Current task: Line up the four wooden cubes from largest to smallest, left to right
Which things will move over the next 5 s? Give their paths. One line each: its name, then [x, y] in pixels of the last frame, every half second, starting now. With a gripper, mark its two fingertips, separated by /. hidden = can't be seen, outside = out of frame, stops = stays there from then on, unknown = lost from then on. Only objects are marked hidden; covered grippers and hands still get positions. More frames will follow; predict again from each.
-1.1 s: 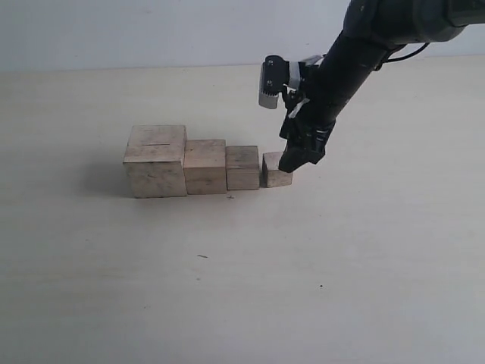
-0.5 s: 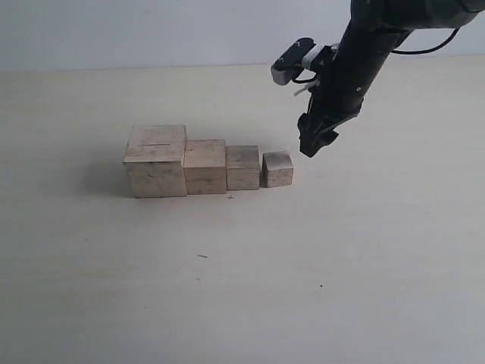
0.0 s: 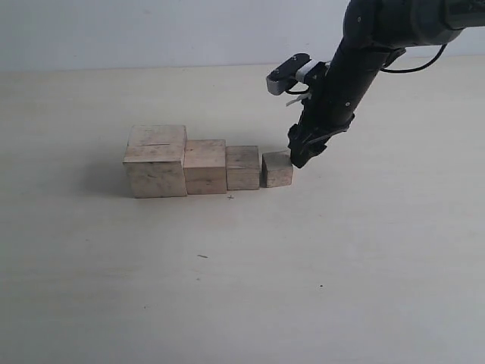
robot's right gripper: [295, 164]/[317, 143] [288, 165]/[311, 146] [303, 156]/[327, 135] [317, 137]/[327, 134] [313, 158]/[313, 158] [299, 171]/[299, 171] [289, 168]/[289, 168] [288, 168]/[289, 168] [288, 168]/[288, 168] [287, 167]/[288, 167] [305, 158]/[305, 158]

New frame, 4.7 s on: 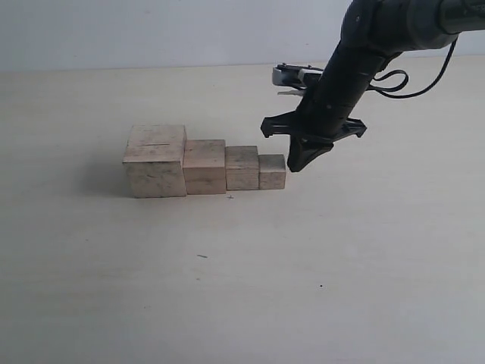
robot's right gripper: [292, 168]/[292, 168] [306, 124]/[306, 124] [359, 112]/[359, 112] [390, 120]/[390, 120] [395, 110]/[396, 110] outside outside outside outside outside outside

